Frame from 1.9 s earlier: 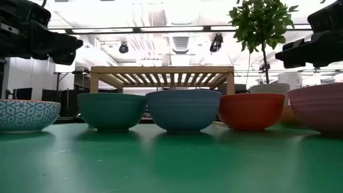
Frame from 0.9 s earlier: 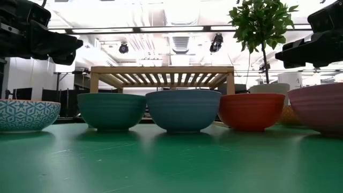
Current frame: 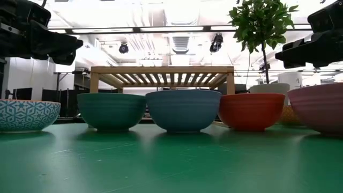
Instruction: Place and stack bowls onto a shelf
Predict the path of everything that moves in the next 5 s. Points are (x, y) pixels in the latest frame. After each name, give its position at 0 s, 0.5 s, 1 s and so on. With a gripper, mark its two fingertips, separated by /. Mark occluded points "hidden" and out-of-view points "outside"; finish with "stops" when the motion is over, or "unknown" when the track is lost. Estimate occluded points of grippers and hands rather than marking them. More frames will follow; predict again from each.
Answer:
robot's left gripper: (80, 42)/(75, 40) (80, 42)/(75, 40) (78, 16)/(73, 11) (78, 1)/outside outside outside outside outside outside outside outside
robot's right gripper: (283, 67)/(278, 68) (282, 68)/(277, 68) (289, 49)/(284, 55) (274, 15)/(269, 22) (252, 35)/(252, 40) (253, 30)/(252, 34) (214, 25)/(212, 28) (170, 42)/(169, 44) (134, 63)/(135, 63) (109, 63)/(109, 63) (105, 66)/(111, 67)

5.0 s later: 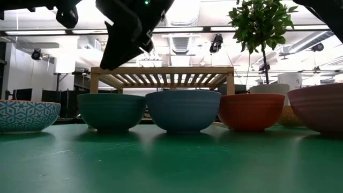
green bowl: (111, 112) (111, 112) (107, 76) (124, 43) (140, 54) (142, 56) (142, 58) (139, 59) stops
robot's left gripper: outside outside outside outside outside outside outside outside outside outside (103, 8)/(102, 3)
robot's right gripper: (105, 66)/(111, 67) (108, 112)/(113, 109) (100, 74)/(100, 74) (116, 25)/(116, 25) (130, 49)/(130, 49) (132, 52)/(132, 52) (132, 55)/(132, 55) (129, 57)/(133, 57) (134, 41)/(138, 41) (158, 25)/(157, 29) (194, 8)/(190, 13)

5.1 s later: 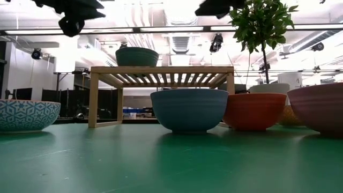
blue and white patterned bowl: (26, 116) (26, 116) (26, 116) (42, 98) (70, 68) (97, 39) (146, 35) (185, 37) (185, 53) (183, 59) (186, 60)
robot's left gripper: (105, 16)/(104, 11) (79, 56)/(81, 51) (39, 95)/(46, 91) (46, 111)/(49, 111) (46, 109)/(46, 109) (96, 17)/(96, 17) outside (178, 37)/(178, 37) (181, 50)/(180, 50) (180, 56)/(180, 56) (185, 55)/(185, 55)
robot's right gripper: (200, 9)/(196, 14) (226, 4)/(220, 10) (228, 5)/(222, 11) (229, 6)/(223, 12) (229, 7)/(223, 12) (229, 7)/(223, 12) (230, 7)/(224, 12) outside/(238, 6) stops

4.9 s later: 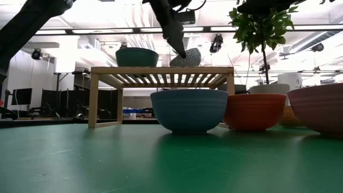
red bowl: (254, 112) (254, 112) (254, 112) (254, 112) (254, 112) (254, 112) (254, 112) (254, 112) (250, 96) (237, 61) (189, 16)
robot's left gripper: (184, 55)/(184, 55) (185, 56)/(185, 56) (176, 54)/(177, 54) (172, 21)/(171, 16) (159, 10)/(157, 4) (129, 11)/(128, 6) (102, 19)/(102, 15) (96, 15)/(96, 10) (97, 16)/(96, 12) (99, 15)/(98, 11) (100, 13)/(99, 8)
robot's right gripper: (245, 1)/(237, 8) (245, 1)/(237, 8) (245, 1)/(237, 8) (238, 9)/(231, 18) (231, 27)/(226, 36) (216, 25)/(215, 35) (236, 60)/(235, 67) (248, 99)/(245, 98) (250, 105)/(250, 105) (240, 47)/(240, 47) outside

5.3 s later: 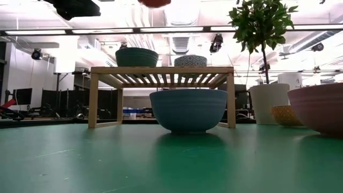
red bowl: (154, 1) (148, 25) (146, 36) (148, 43) (138, 45) (135, 45) (135, 51) stops
robot's left gripper: (100, 13)/(99, 8) (99, 19)/(100, 16) (99, 19)/(100, 16) (99, 19)/(100, 16) (99, 19)/(100, 16) (99, 19)/(100, 16) (99, 19)/(100, 16) (101, 20)/(102, 18) stops
robot's right gripper: outside (146, 24)/(146, 24) (143, 35)/(143, 35) (142, 35)/(143, 35) (140, 31)/(141, 31) (137, 22)/(138, 23) (136, 36)/(136, 36) (148, 36)/(148, 36) (149, 49)/(149, 49) (149, 47)/(149, 47) (147, 19)/(147, 19)

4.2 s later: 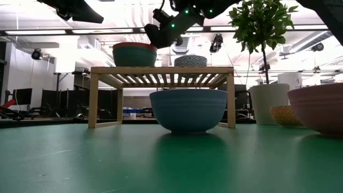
pink bowl: hidden hidden hidden hidden hidden hidden hidden hidden hidden (2, 58) (82, 12)
robot's left gripper: (101, 20)/(102, 18) (101, 20)/(102, 19) (103, 20)/(103, 18) (113, 36)/(112, 29) (93, 56)/(95, 45) (16, 30)/(22, 17) outside outside outside outside outside
robot's right gripper: (149, 49)/(149, 49) (148, 43)/(148, 43) (154, 13)/(154, 13) (197, 9)/(197, 9) outside outside outside outside outside outside outside

